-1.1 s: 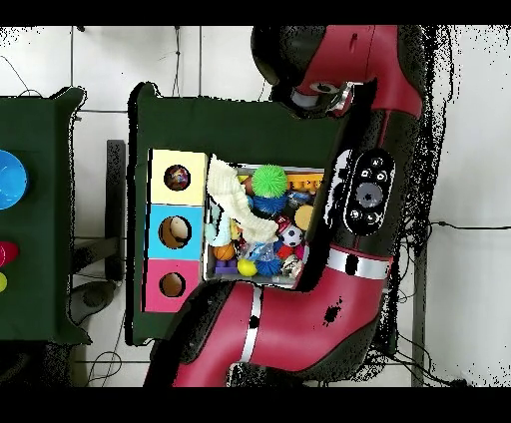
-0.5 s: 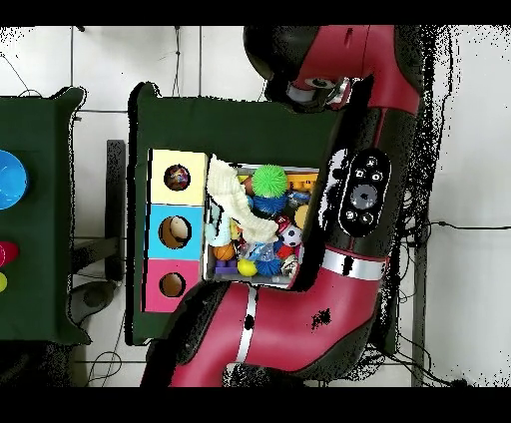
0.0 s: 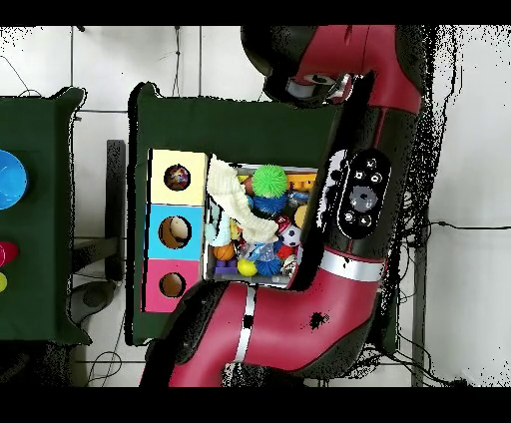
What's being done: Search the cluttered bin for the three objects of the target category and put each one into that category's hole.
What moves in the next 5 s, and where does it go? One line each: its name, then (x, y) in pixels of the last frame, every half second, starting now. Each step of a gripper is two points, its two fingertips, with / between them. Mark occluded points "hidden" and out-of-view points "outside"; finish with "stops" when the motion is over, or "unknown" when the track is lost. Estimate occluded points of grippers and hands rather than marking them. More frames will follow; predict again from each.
gripper: (322, 95)/(341, 98) (322, 93)/(341, 97) (321, 93)/(340, 97) (318, 93)/(337, 97) (318, 94)/(337, 97) (318, 94)/(336, 97) (318, 95)/(336, 99) (313, 96)/(332, 100) (312, 104)/(329, 108) (319, 102)/(336, 106) (323, 102)/(339, 106)

